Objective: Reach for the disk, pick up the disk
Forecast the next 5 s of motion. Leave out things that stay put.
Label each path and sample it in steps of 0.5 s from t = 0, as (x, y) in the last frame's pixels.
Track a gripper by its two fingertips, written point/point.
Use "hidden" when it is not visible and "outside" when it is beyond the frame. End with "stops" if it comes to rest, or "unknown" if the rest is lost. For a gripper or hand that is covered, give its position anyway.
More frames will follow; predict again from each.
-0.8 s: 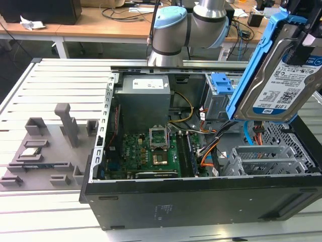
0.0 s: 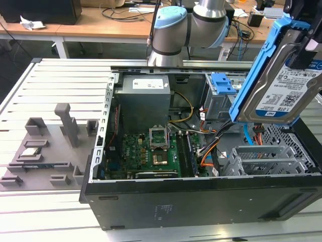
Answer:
hard disk in blue caddy: (286, 76) (288, 78) (290, 80) (291, 82) (290, 86) (288, 92) (298, 95) (307, 98) (306, 101) (304, 103) (301, 107)
black robot gripper: (298, 67)/(295, 58) (300, 69)/(297, 61) (303, 71)/(299, 63) (303, 74)/(300, 66) (300, 79)/(297, 70) (298, 85)/(295, 76) (308, 88)/(305, 80) (319, 91)/(315, 83) (317, 94)/(313, 86) (315, 97)/(312, 89) (312, 101)/(309, 93)

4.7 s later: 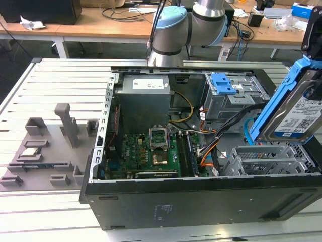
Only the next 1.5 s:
hard disk in blue caddy: (303, 104) (300, 109) (297, 113) (294, 117)
black robot gripper: (314, 98)/(311, 90) (311, 103)/(308, 94) (308, 108)/(305, 99) (304, 112)/(301, 104)

